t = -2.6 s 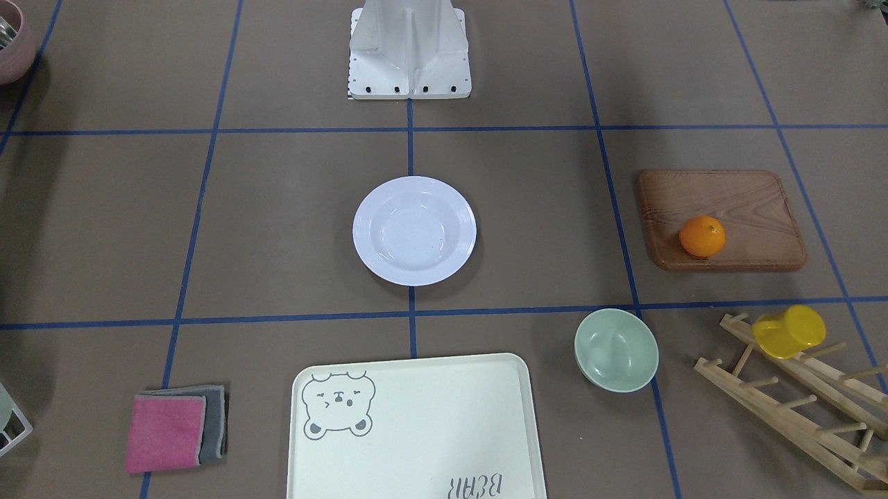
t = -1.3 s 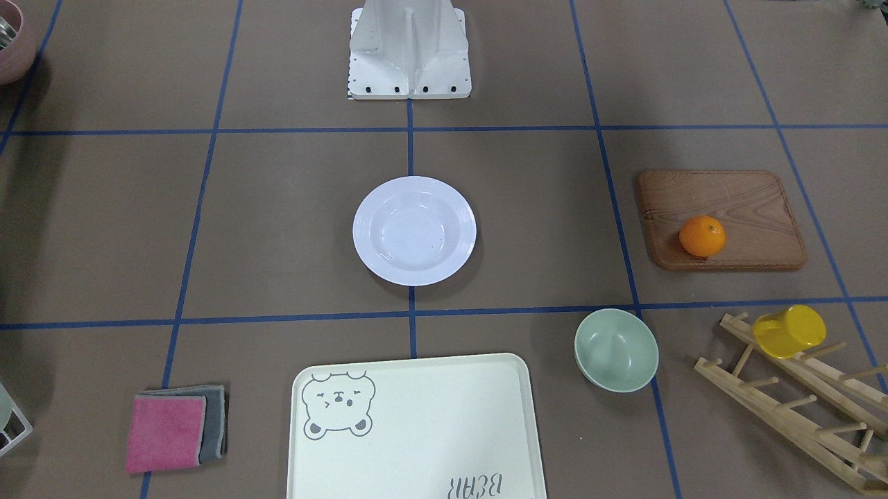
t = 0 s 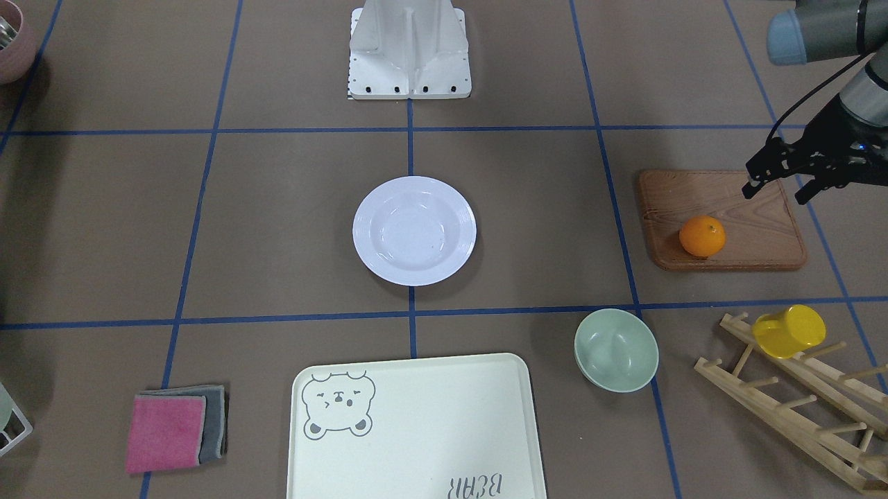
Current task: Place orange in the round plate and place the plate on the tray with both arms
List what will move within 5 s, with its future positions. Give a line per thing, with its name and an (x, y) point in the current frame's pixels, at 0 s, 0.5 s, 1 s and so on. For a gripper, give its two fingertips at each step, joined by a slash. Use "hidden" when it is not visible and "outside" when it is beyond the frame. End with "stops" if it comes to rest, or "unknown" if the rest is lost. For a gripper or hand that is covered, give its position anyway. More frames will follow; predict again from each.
orange: (702, 236) (701, 235) (700, 235) (699, 234) (698, 234) (697, 234) (692, 231) (685, 226) (597, 234) (501, 242) (443, 235)
robot's left gripper: (797, 202)/(747, 196) (754, 207)/(705, 204) (730, 225)/(683, 223) (723, 249)/(677, 247) (721, 246)/(675, 243) (719, 244)/(674, 241) (713, 243)/(669, 240) (701, 238)/(661, 234) (637, 242)/(593, 239) (524, 246)/(479, 248) (449, 244)/(407, 249)

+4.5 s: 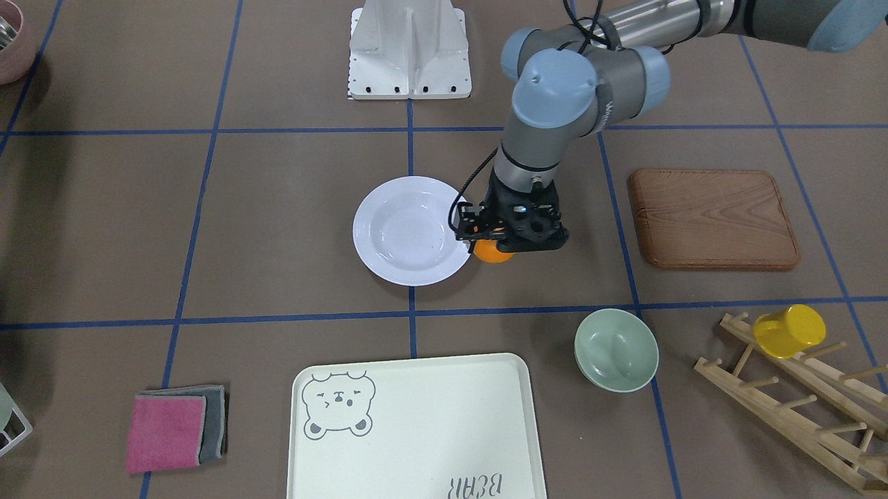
orange: (494, 243) (439, 235) (416, 231) stops
robot's left gripper: (516, 247)/(472, 250) (447, 243)/(405, 248) (434, 232)/(392, 235) (443, 223)/(394, 225) (596, 216)/(537, 211) (849, 223)/(777, 210) outside outside outside stops
robot's right gripper: outside outside outside outside (36, 198)/outside (124, 190)/(98, 197) (252, 180)/(229, 187) (345, 176)/(326, 181) (367, 189)/(351, 192) (379, 193)/(366, 195) (387, 200)/(375, 201)

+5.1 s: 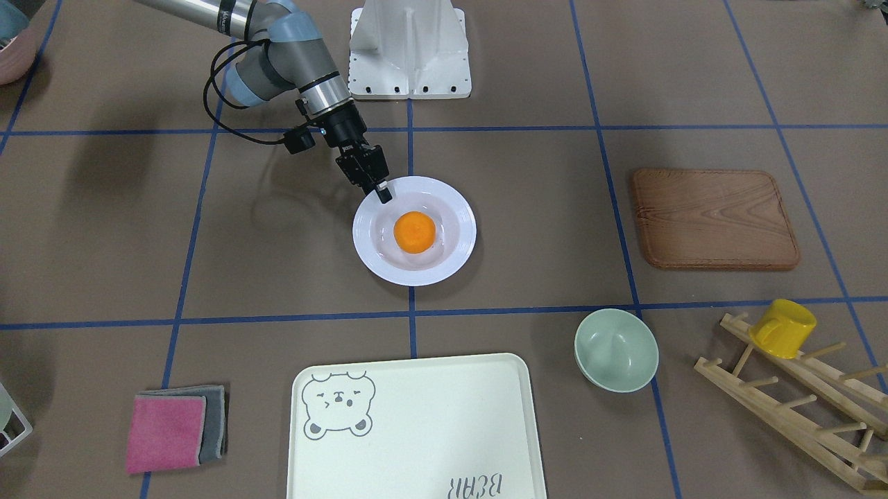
orange: (415, 231) (415, 251) (415, 271) (415, 290) (413, 355) (410, 426) (411, 448) (413, 440) (415, 432) stops
white round plate: (413, 230) (410, 243) (406, 256) (403, 269) (403, 331) (404, 399) (406, 422) (410, 416) stops
robot's right gripper: (387, 202)/(377, 203) (384, 207)/(380, 207) (380, 203)/(379, 203) (367, 223)/(367, 223) (343, 336)/(344, 336) (365, 389)/(365, 388) (392, 364)/(391, 363) (400, 336)/(373, 325) (323, 324)/(268, 310) (107, 338)/(29, 341) outside

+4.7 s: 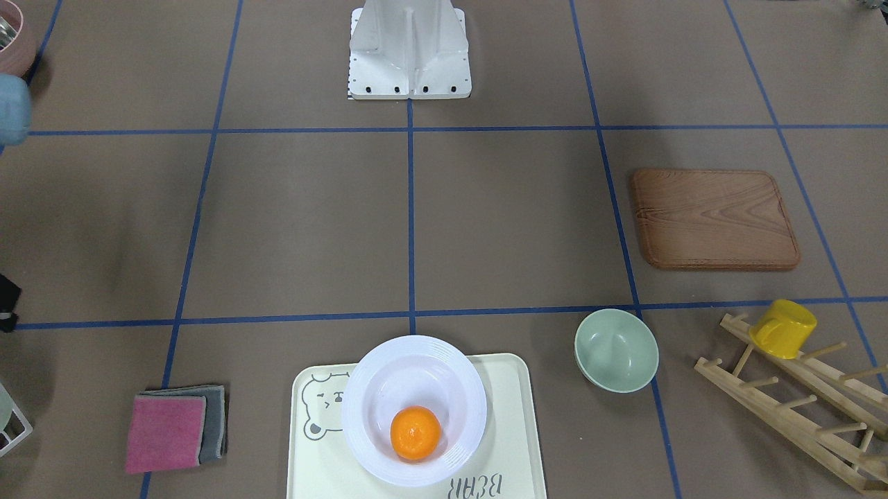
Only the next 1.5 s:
robot's right gripper: (13, 326)/outside outside outside outside

